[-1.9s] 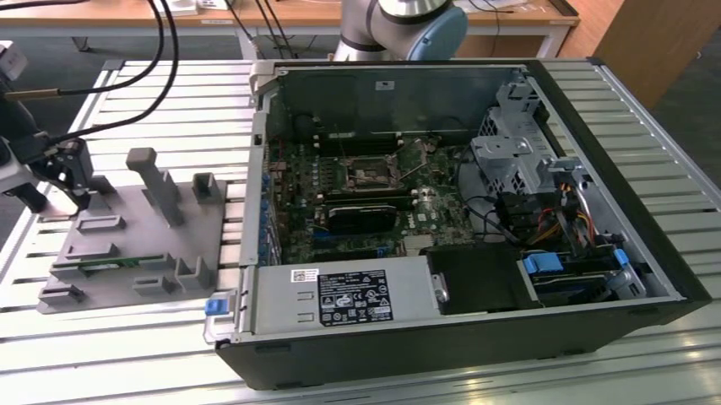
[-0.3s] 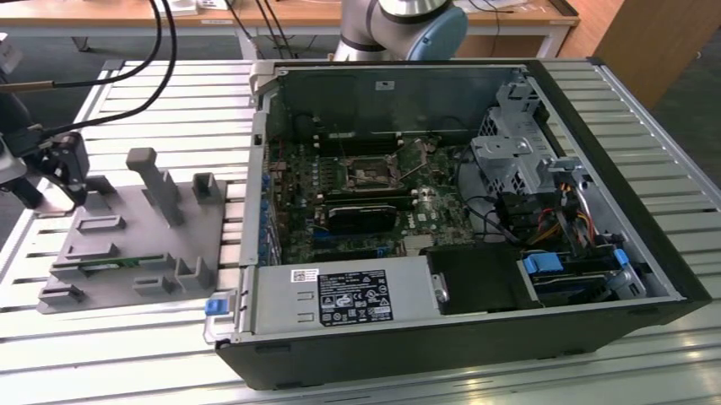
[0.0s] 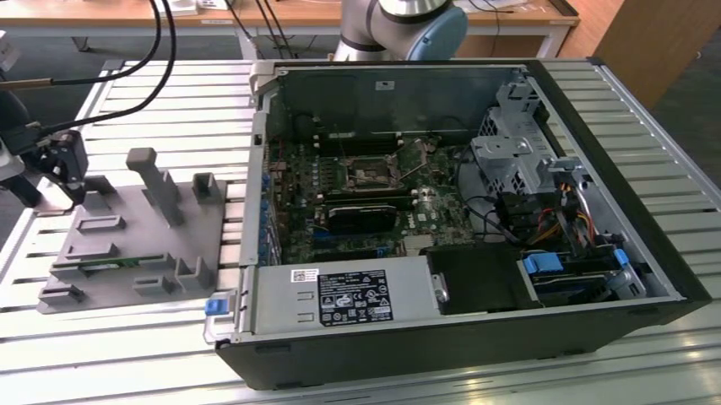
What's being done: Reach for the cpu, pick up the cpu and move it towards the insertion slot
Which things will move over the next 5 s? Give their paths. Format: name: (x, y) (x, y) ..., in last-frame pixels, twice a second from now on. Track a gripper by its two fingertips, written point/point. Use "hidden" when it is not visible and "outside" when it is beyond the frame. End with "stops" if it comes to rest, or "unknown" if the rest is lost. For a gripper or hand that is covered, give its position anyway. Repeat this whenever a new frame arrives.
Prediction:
square silver CPU: (53, 199) (51, 198) (48, 196) (46, 194) (44, 192) (43, 191) (41, 189) (38, 187) (36, 185) (34, 182) (31, 180)
gripper: (82, 195)/(43, 198) (80, 194)/(41, 197) (79, 192)/(39, 195) (77, 190)/(37, 193) (75, 188)/(35, 191) (74, 187)/(34, 190) (72, 185)/(32, 188) (70, 183)/(29, 186) (68, 181)/(27, 183) (66, 178)/(25, 181) (64, 176)/(22, 179)

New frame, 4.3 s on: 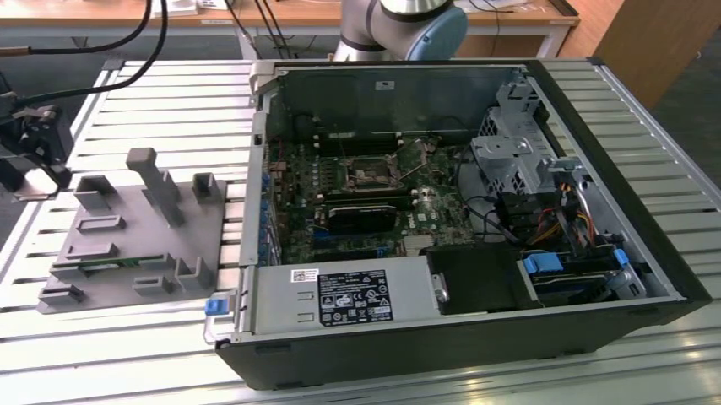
square silver CPU: (35, 183) (32, 181) (30, 179) (27, 177) (25, 174) (22, 172) (20, 169) (18, 166) (15, 164) (12, 161) (9, 158)
gripper: (67, 179)/(26, 182) (65, 177)/(23, 180) (63, 174)/(21, 177) (61, 172)/(18, 175) (59, 170)/(16, 172) (56, 167)/(13, 170) (54, 165)/(11, 167) (52, 162)/(8, 164) (49, 159)/(5, 162) (47, 157)/(2, 159) (44, 154)/outside

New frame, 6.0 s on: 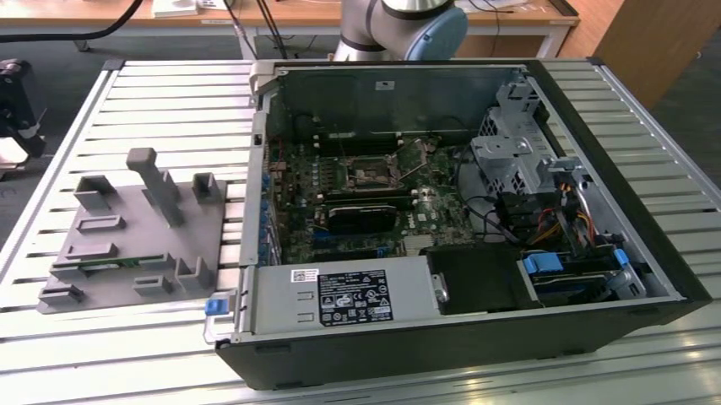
square silver CPU: (3, 153) (1, 148) (0, 143) hidden hidden (2, 120) (11, 120) (25, 119) (40, 119) (55, 118) (70, 117)
gripper: (39, 148)/outside (35, 144)/outside (30, 138)/outside (22, 128)/outside (15, 116)/outside (28, 115)/outside (48, 115)/outside (63, 114)/(14, 116) (78, 114)/(29, 116) (91, 113)/(43, 115) (106, 113)/(58, 115)

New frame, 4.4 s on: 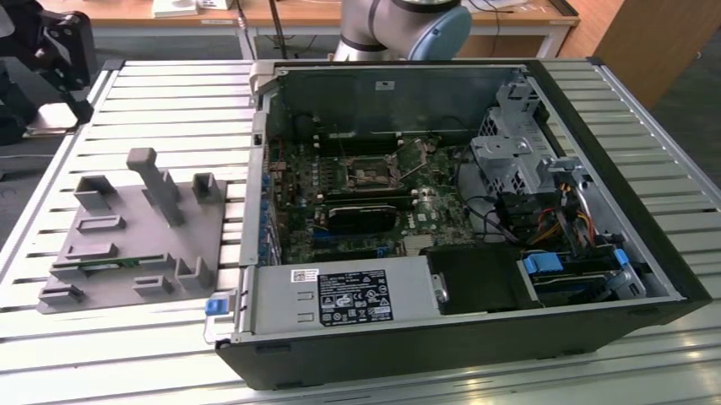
square silver CPU: (52, 118) (67, 117) (81, 117) (94, 116) (108, 115) (121, 115) (132, 115) (143, 115) (153, 115) (163, 114) (173, 114)
gripper: (89, 113)/(41, 116) (102, 113)/(55, 115) (116, 113)/(69, 115) (131, 112)/(84, 114) (143, 112)/(97, 114) (155, 111)/(109, 113) (165, 111)/(120, 113) (175, 111)/(130, 113) (185, 110)/(140, 112) (194, 110)/(149, 112) (203, 110)/(159, 112)

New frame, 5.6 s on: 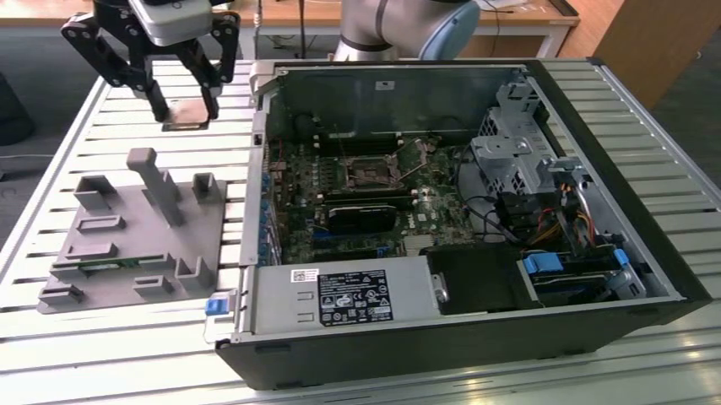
square silver CPU: (185, 114) (195, 113) (205, 113) (215, 113) (225, 112) (234, 111) (245, 111) (255, 111) (266, 111) (277, 111) (288, 110)
gripper: (215, 109)/(171, 111) (225, 109)/(181, 111) (235, 109)/(191, 111) (244, 109)/(201, 110) (253, 108)/(210, 110) (262, 108)/(219, 110) (272, 108)/(229, 109) (281, 108)/(239, 109) (292, 107)/(250, 109) (304, 107)/(263, 108) (314, 106)/(272, 108)

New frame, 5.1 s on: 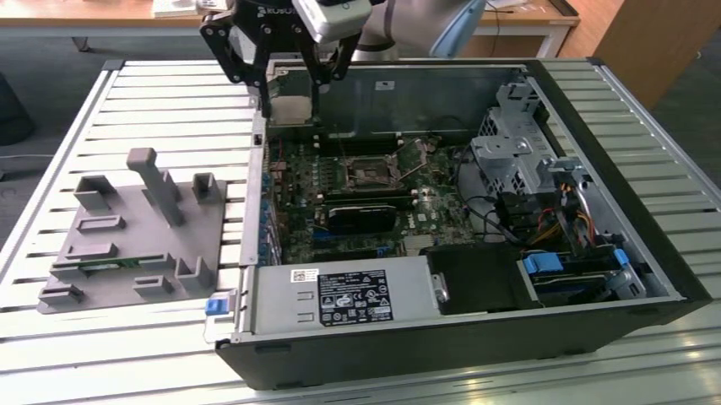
square silver CPU: (291, 110) (300, 110) (309, 110) (319, 109) (327, 109) (335, 109) (343, 108) (351, 108) (358, 105) (362, 100) (367, 94)
gripper: (315, 106)/(274, 108) (325, 106)/(284, 107) (334, 106)/(294, 107) (343, 106)/(302, 107) (350, 105)/(310, 107) (358, 105)/(318, 106) (366, 105)/(326, 106) (374, 104)/(334, 106) (381, 101)/(342, 102) (386, 97)/(347, 98) (389, 91)/(351, 92)

